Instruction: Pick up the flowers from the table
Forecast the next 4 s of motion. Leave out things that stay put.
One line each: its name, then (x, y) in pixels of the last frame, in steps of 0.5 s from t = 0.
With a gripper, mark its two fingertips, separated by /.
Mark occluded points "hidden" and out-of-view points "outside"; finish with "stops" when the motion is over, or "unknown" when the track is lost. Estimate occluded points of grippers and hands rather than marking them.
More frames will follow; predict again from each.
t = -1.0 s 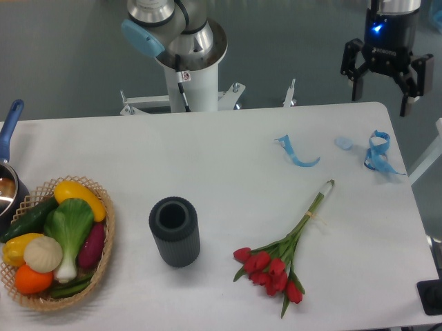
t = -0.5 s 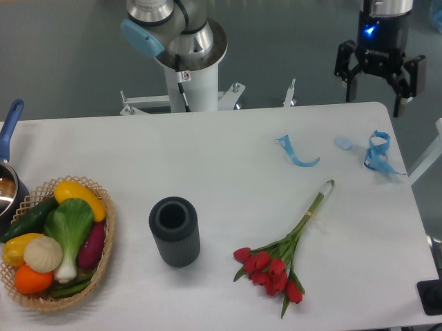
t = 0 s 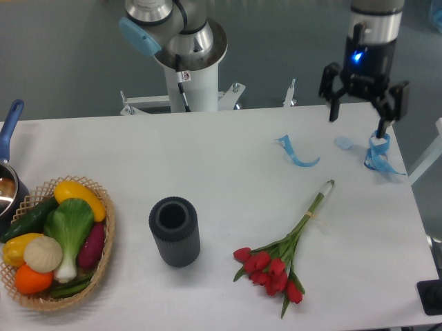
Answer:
bouquet of red tulips: (284, 250) (284, 250) (284, 250) (284, 250) (284, 250) (283, 250) (285, 250) (286, 246) (282, 237)
gripper: (380, 133)/(336, 119) (339, 185)/(301, 164) (334, 217)/(297, 197) (326, 235)/(292, 213) (317, 239)/(286, 218) (307, 233)/(291, 222) (302, 229)/(301, 228) (309, 225)/(309, 225) (300, 213)/(300, 213)

